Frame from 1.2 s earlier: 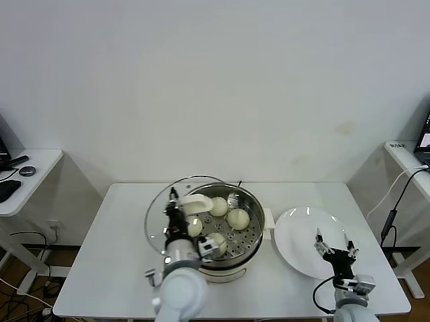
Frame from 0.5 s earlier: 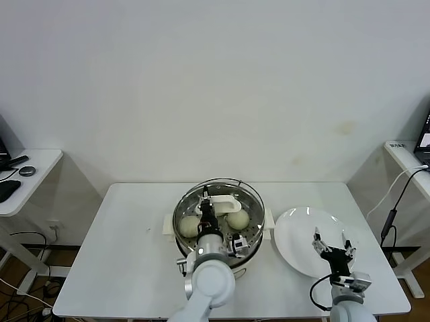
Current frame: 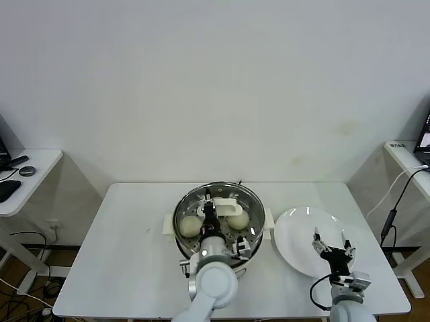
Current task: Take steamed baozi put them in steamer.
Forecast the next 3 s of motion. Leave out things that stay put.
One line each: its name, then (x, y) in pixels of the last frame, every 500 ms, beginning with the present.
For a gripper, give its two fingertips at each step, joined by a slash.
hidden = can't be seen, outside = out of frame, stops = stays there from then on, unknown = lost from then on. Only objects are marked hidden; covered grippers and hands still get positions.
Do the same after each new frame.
robot's left gripper: (209, 189)/(209, 192) (208, 191)/(209, 193) (208, 192)/(208, 195) (212, 193)/(214, 201) (201, 194)/(211, 215) (161, 189)/(182, 209) (118, 219)/(150, 226)
robot's right gripper: (345, 233)/(320, 227) (344, 233)/(319, 227) (342, 233)/(317, 226) (342, 233)/(317, 226) (342, 236)/(317, 229) (334, 235)/(308, 232) (324, 240)/(297, 240)

